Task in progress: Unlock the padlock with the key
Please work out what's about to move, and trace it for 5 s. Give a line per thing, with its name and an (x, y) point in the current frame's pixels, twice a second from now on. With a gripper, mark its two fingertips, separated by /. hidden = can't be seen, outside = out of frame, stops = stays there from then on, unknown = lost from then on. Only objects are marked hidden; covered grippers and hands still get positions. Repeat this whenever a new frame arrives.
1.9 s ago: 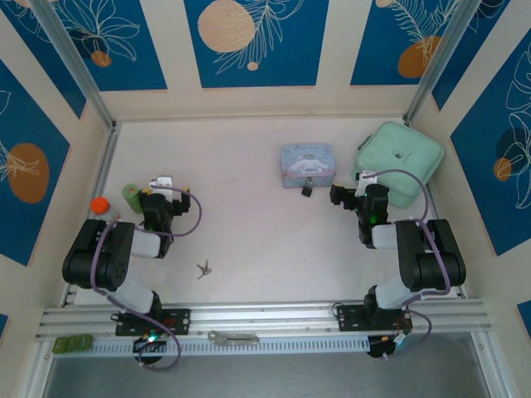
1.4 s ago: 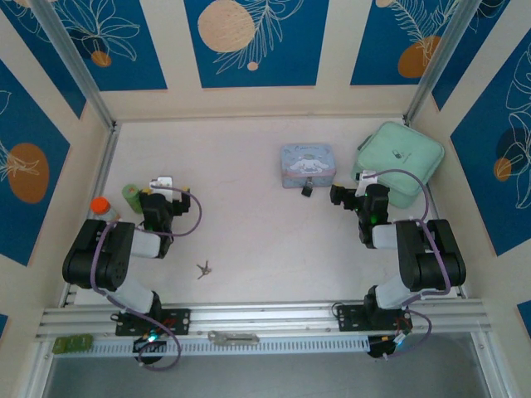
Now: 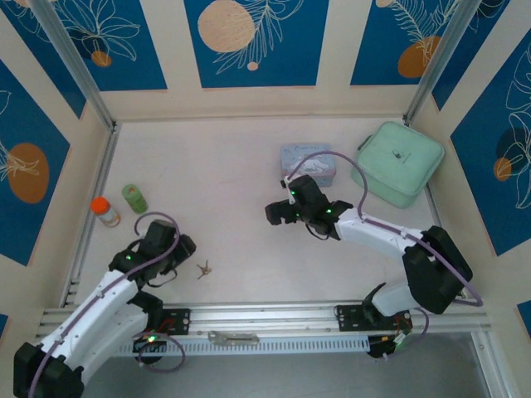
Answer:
bunch of metal keys: (204, 269) hidden hidden hidden hidden hidden (270, 211) (268, 215) stops
robot's left gripper: (175, 258)/(189, 246) (198, 275)/(212, 265) (205, 272)/(209, 270) (217, 263)/(219, 262) (243, 223)/(244, 223) (267, 201)/(267, 201) (267, 211)/(268, 211) (266, 216)/(266, 216) (266, 216)/(266, 216) (264, 215)/(265, 215) (262, 213)/(268, 211)
robot's right gripper: (273, 209)/(298, 201) (271, 211)/(297, 202) (306, 190)/(331, 191) (306, 196)/(332, 197) (303, 197)/(328, 198) (287, 204)/(300, 204) (273, 214)/(282, 208) (269, 217)/(274, 213) (268, 221)/(276, 214) (267, 219)/(271, 215) (270, 215)/(270, 215)

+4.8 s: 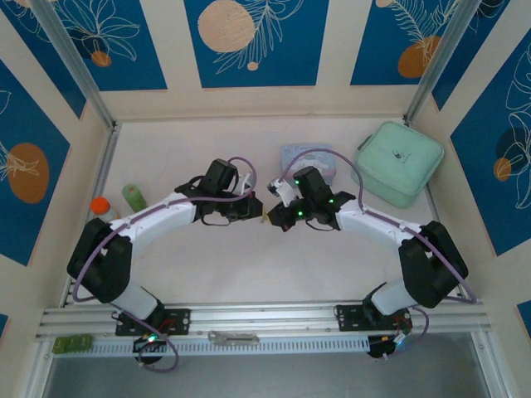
bunch of metal keys: (264, 218) (270, 213) (277, 209) (277, 205) (276, 201) (275, 200) (274, 202) (275, 202) (278, 199) (281, 198) (280, 204)
robot's left gripper: (264, 214)/(265, 214) (254, 208)/(270, 203) (259, 206)/(269, 201) (268, 206)/(274, 201) (267, 208)/(275, 203) (266, 206)/(272, 202) (267, 200)/(273, 197) (268, 198)/(273, 194) (271, 198)/(271, 198) (279, 191)/(279, 191) (278, 199)/(278, 199)
robot's right gripper: (268, 217)/(268, 217) (276, 210)/(276, 210) (283, 207)/(283, 208) (280, 200)/(280, 201) (281, 200)/(281, 200) (281, 199)/(281, 199) (281, 201)/(281, 201) (281, 201)/(281, 201) (282, 197)/(286, 202) (285, 193)/(289, 192) (279, 198)/(281, 197)

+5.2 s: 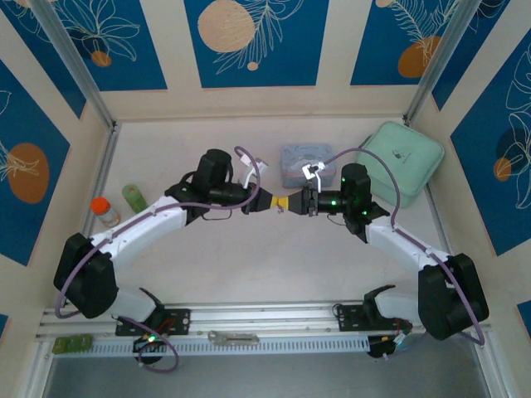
bunch of metal keys: (280, 206) (279, 205) (278, 204) (277, 201) (276, 196) (274, 195) (268, 195) (259, 197) (250, 200) (241, 200) (242, 197)
light blue tin box: (308, 166) (308, 166) (308, 166) (308, 166) (308, 166) (308, 166) (308, 166) (308, 166) (306, 166) (289, 168) (261, 175)
small black padlock: (307, 190) (307, 190) (307, 190) hidden hidden (307, 190) (307, 190) (307, 190) (307, 190) (295, 191) (275, 195)
robot's left gripper: (277, 200)/(277, 200) (277, 195)/(277, 195) (260, 190)/(272, 189) (268, 192)/(276, 183) (269, 191)/(276, 182) (272, 187)/(273, 186) (264, 186)/(264, 186) (258, 187)/(259, 187) (243, 188)/(243, 188) (237, 187)/(237, 187) (235, 187)/(235, 187)
robot's right gripper: (279, 201)/(281, 200) (280, 201)/(280, 201) (281, 200)/(281, 200) (283, 196)/(284, 196) (281, 195)/(281, 195) (277, 192)/(277, 192) (282, 191)/(297, 180) (322, 149)/(341, 156) (319, 154)/(337, 162) (303, 162)/(321, 163) (264, 172)/(280, 167)

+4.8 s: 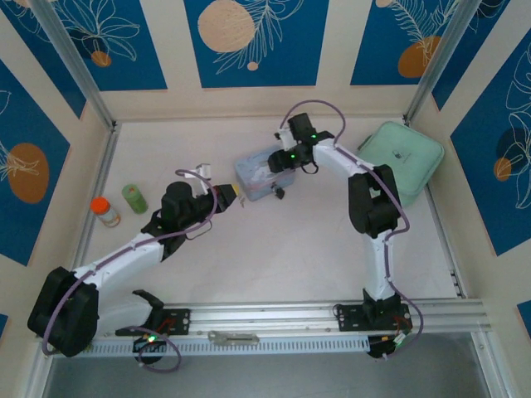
bunch of metal keys: (241, 200) (243, 194) (249, 189) (253, 189) (255, 190) (256, 190) (258, 191) (262, 192) (277, 192) (292, 192) (295, 191)
light blue tin box: (265, 172) (256, 178) (252, 181) stops
small black padlock: (279, 192) (269, 199) (265, 201) (265, 201) (265, 201) (265, 201) (265, 201) (265, 201) (265, 201) (265, 201) hidden
robot's left gripper: (236, 187)/(236, 187) (235, 182)/(235, 182) (246, 179)/(246, 179) (249, 177)/(249, 177) (252, 178)/(252, 178) (255, 180)/(255, 180) (257, 177)/(257, 177) (254, 176)/(259, 175) (238, 189)/(253, 183) (255, 211)/(269, 208) (259, 206)/(271, 202)
robot's right gripper: (275, 167)/(291, 162) (265, 178)/(283, 174) (260, 183)/(271, 181) (252, 183)/(256, 182) (252, 185)/(258, 182) (258, 185)/(265, 182) (257, 186)/(261, 184) (259, 186)/(259, 186) (273, 192)/(273, 192) (298, 192)/(298, 192) (299, 195)/(299, 195)

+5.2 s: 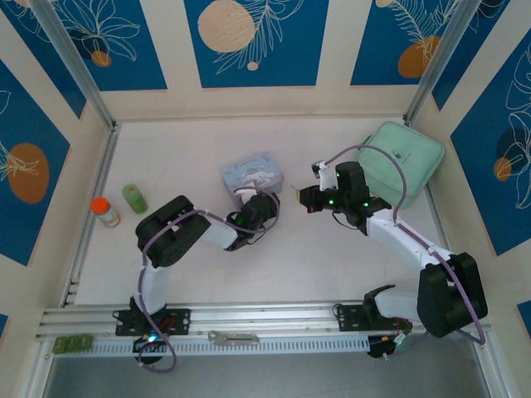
bunch of metal keys: (295, 191) (297, 192) (292, 207) (288, 212) (287, 211) (285, 210) (285, 208) stops
light blue tin box: (252, 181) (254, 179) (254, 178) (260, 175) (263, 175) (265, 175) stops
robot's left gripper: (264, 201)/(274, 197) (271, 198)/(272, 198) (269, 199)/(270, 199) (273, 197)/(273, 196) stops
robot's right gripper: (300, 194)/(300, 194) (301, 193)/(301, 193) (295, 208)/(295, 208) (290, 211)/(290, 211) (288, 210)/(288, 210) (287, 210)/(287, 210) (286, 208)/(286, 208) (284, 206)/(284, 206) (285, 203)/(285, 203) (284, 207)/(284, 207) (282, 206)/(282, 206)

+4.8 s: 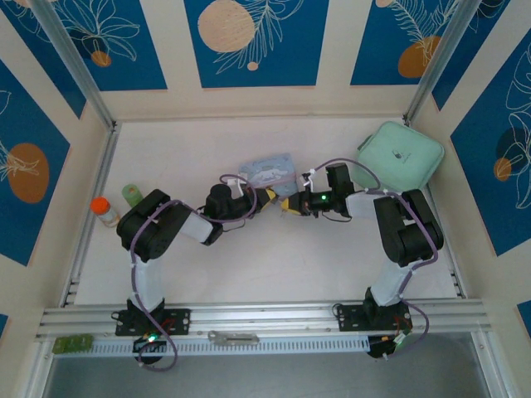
bunch of metal keys: (281, 206) (283, 206) (284, 204) (284, 204) (285, 204) (284, 204) (281, 200) (278, 196) (277, 194) (276, 192) (273, 189)
light blue tin box: (268, 177) (268, 177) (269, 177) (270, 177) (272, 179) (271, 180) (266, 177) (261, 174) (260, 172) stops
small black padlock: (274, 197) (274, 197) (274, 197) (276, 196) (277, 196) (275, 197) (272, 194) (269, 191) (268, 189) stops
robot's left gripper: (274, 197)/(275, 197) (274, 198)/(275, 197) (275, 198)/(276, 197) (277, 196)/(277, 195) (277, 197)/(277, 196) (277, 199)/(277, 198) (274, 193)/(275, 192) (270, 192)/(270, 191) (269, 190)/(270, 189) stops
robot's right gripper: (282, 206)/(282, 206) (283, 206)/(283, 206) (284, 206)/(284, 206) (287, 203)/(287, 203) (286, 204)/(286, 204) (286, 204)/(286, 205) (283, 195)/(283, 195) (279, 193)/(279, 193) (279, 192)/(279, 192) (277, 190)/(277, 190) (272, 189)/(272, 189)

